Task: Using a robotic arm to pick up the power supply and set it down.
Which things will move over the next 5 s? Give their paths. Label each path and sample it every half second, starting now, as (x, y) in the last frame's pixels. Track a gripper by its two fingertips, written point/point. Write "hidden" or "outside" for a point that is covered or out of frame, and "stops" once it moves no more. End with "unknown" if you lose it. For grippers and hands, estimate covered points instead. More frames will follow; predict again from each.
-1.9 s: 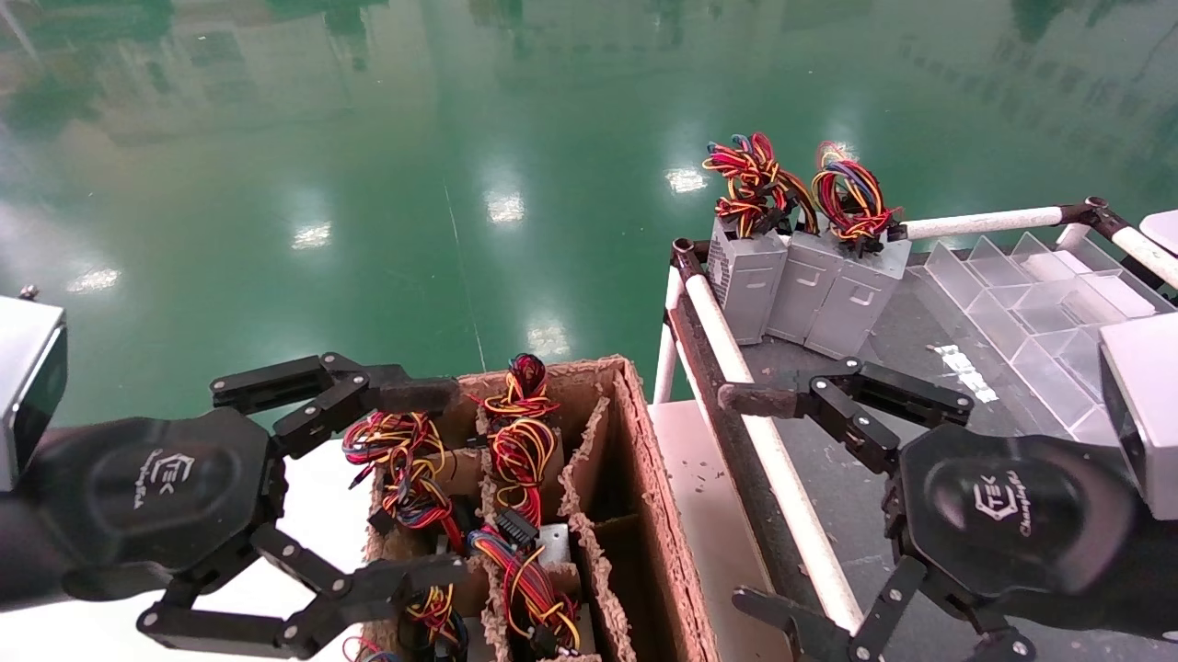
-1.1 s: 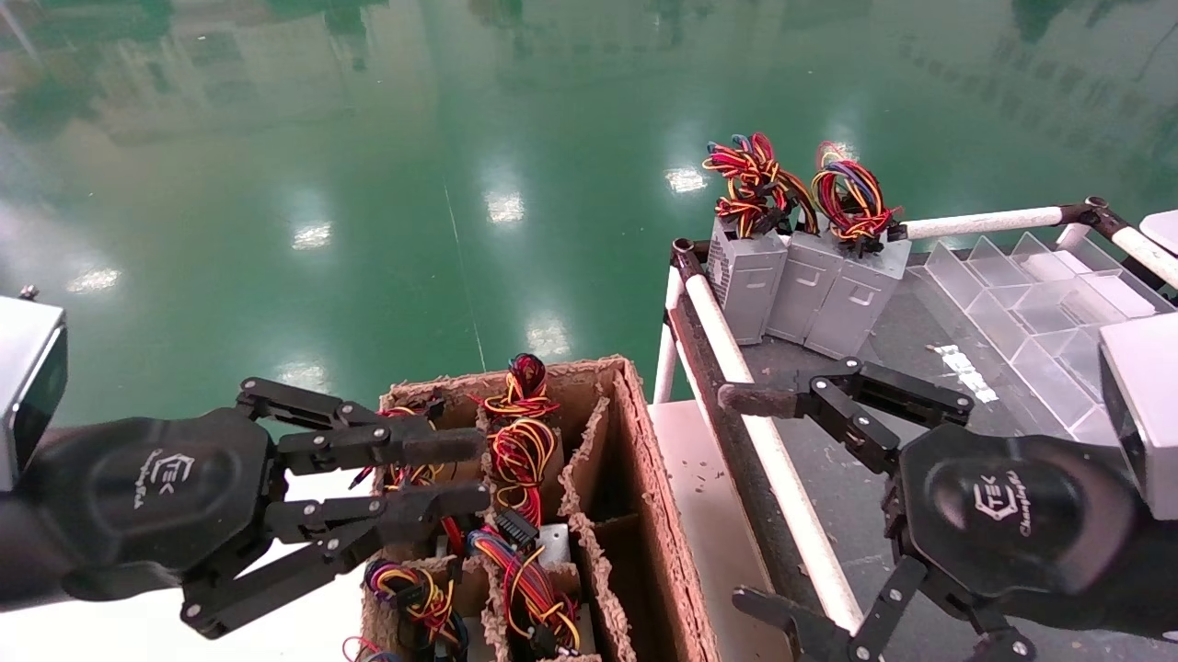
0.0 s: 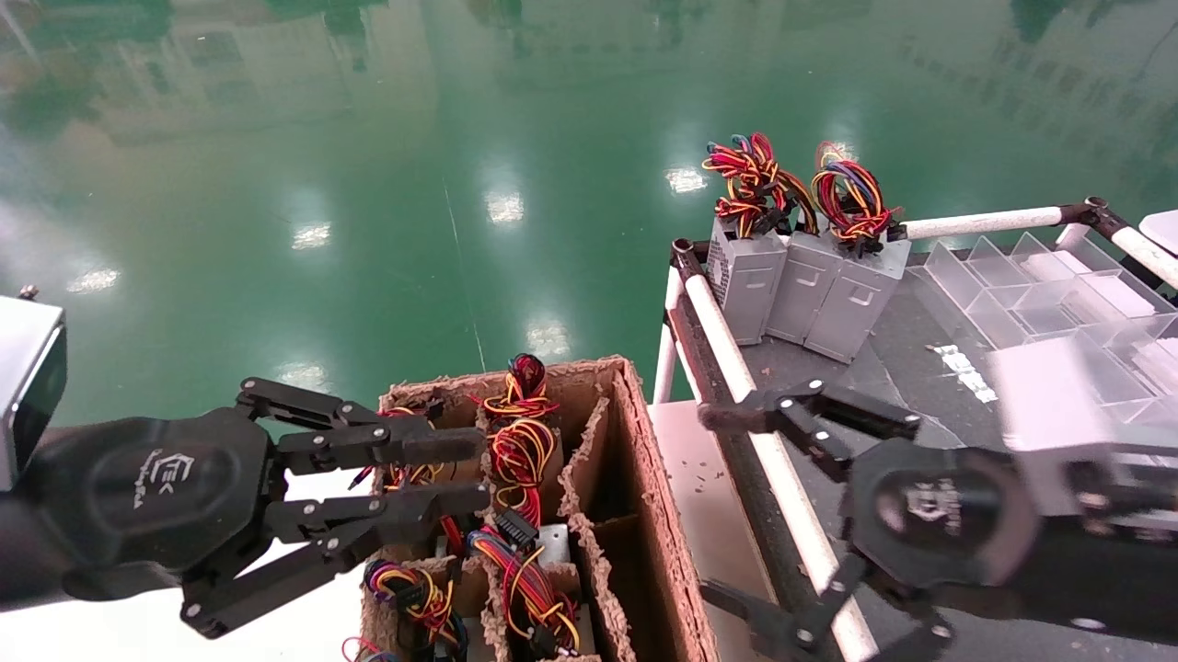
grey power supply with coloured cables: (375, 655) (375, 655) (375, 655) (375, 655) (375, 655) (375, 655) (375, 655) (375, 655) (417, 642) (486, 620) (543, 522)
robot's left gripper: (420, 475)/(421, 448) (410, 509)/(413, 419) (389, 546)/(397, 393) (378, 559)/(389, 385) stops
robot's right gripper: (647, 589)/(664, 441) outside/(592, 527) outside/(505, 570) outside/(382, 645) outside outside outside outside outside/(326, 659) (416, 508)/(418, 502) (541, 331)/(542, 327)

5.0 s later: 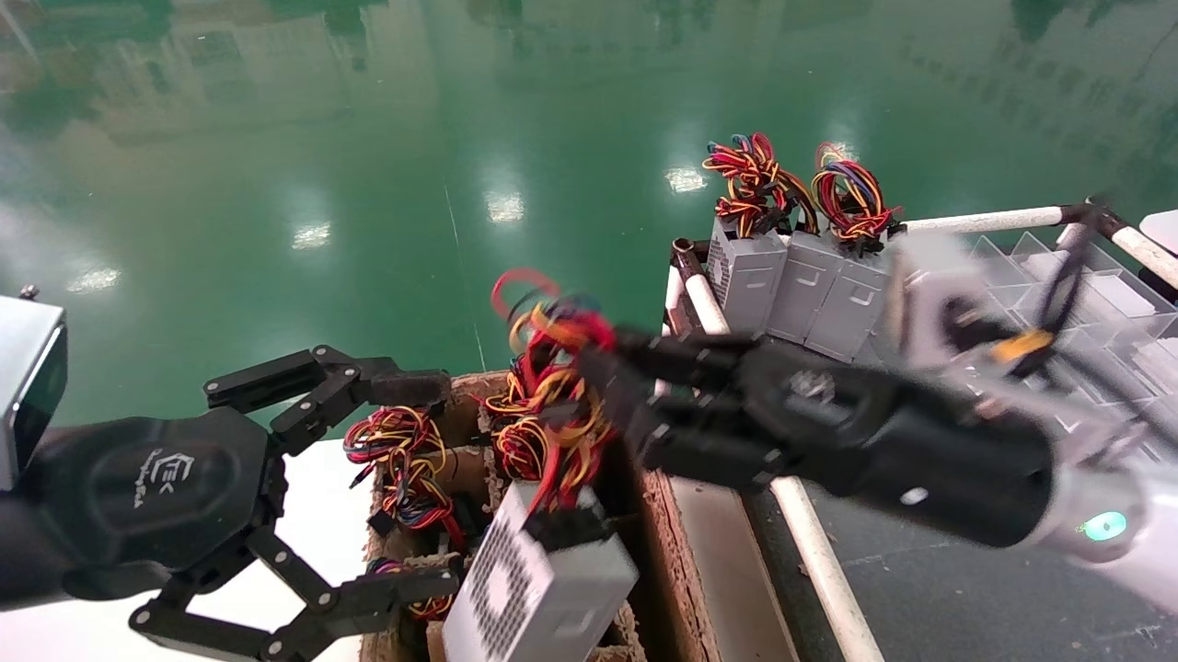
grey power supply with coloured cables: (543, 522) (709, 418) (790, 365) (815, 345) (839, 326) (841, 315) (844, 304) (831, 293) (796, 282) (771, 280) (762, 292)
robot's right gripper: (541, 331)/(542, 327) (733, 206)/(734, 202) (839, 178)/(841, 175) (872, 153)/(874, 151) (865, 147)/(867, 145) (862, 110)/(864, 108) (851, 132)/(854, 131) (795, 157)/(798, 155) (756, 143)/(758, 142) (732, 152)/(735, 150) (730, 156)/(737, 152)

